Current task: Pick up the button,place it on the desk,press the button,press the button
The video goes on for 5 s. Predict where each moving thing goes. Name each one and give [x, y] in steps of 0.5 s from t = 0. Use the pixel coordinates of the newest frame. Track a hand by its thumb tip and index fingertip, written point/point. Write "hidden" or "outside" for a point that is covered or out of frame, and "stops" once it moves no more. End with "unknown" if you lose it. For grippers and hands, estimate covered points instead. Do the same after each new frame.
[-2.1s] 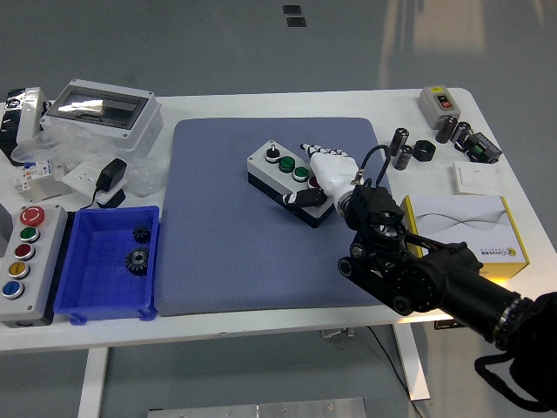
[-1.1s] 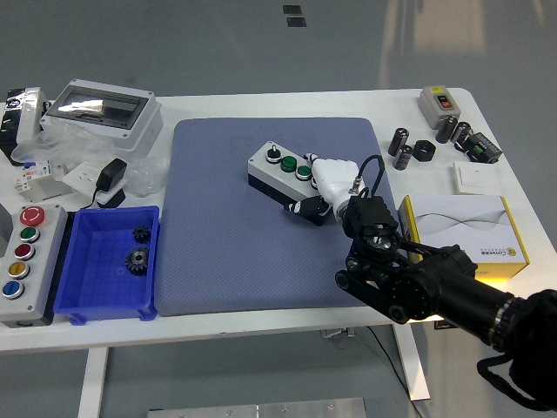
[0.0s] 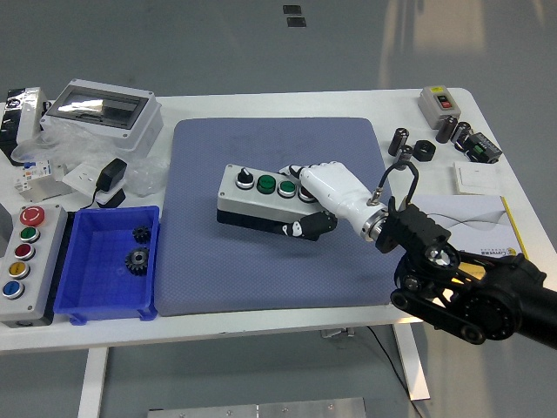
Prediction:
grey four-button control box: [270, 201] [262, 245] [269, 235] [277, 236] [280, 239] [282, 240] [284, 235] stops
white five-fingered robot hand: [274, 229]/[279, 172] [271, 269]/[261, 213] [275, 260]/[269, 204] [282, 261]/[278, 207] [284, 262]/[279, 210] [286, 263]/[279, 212] [289, 257]/[280, 205] [290, 257]/[281, 204] [293, 257]/[283, 199] [295, 256]/[285, 196] [297, 253]/[285, 187]

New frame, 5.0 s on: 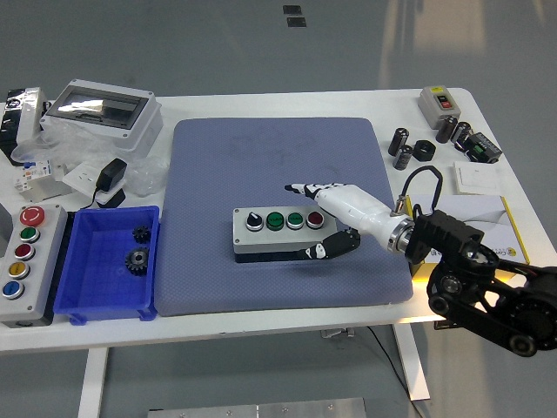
white five-fingered robot hand: [297, 253]/[285, 187] [332, 231]/[319, 162] [334, 235]/[313, 188] [334, 215]/[312, 196] [331, 211]/[318, 205] [320, 215]/[313, 205] [312, 226]/[306, 204] [317, 235]/[308, 216] [319, 226]/[301, 215] [313, 229]/[297, 215] [319, 214]/[300, 199]

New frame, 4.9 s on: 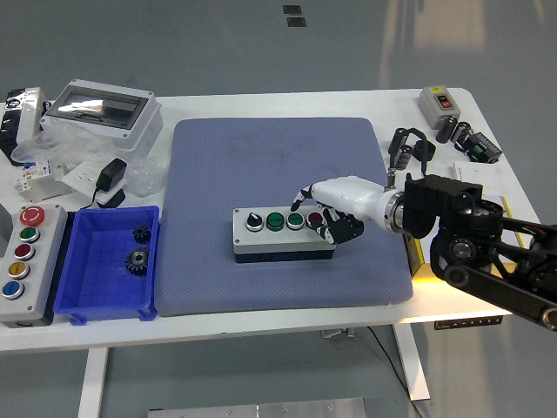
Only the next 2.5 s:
white five-fingered robot hand: [312, 225]/[292, 210] [345, 172]/[328, 156] [396, 118]/[400, 88] [384, 135]/[426, 87] [380, 140]/[420, 97] [391, 150]/[428, 117]

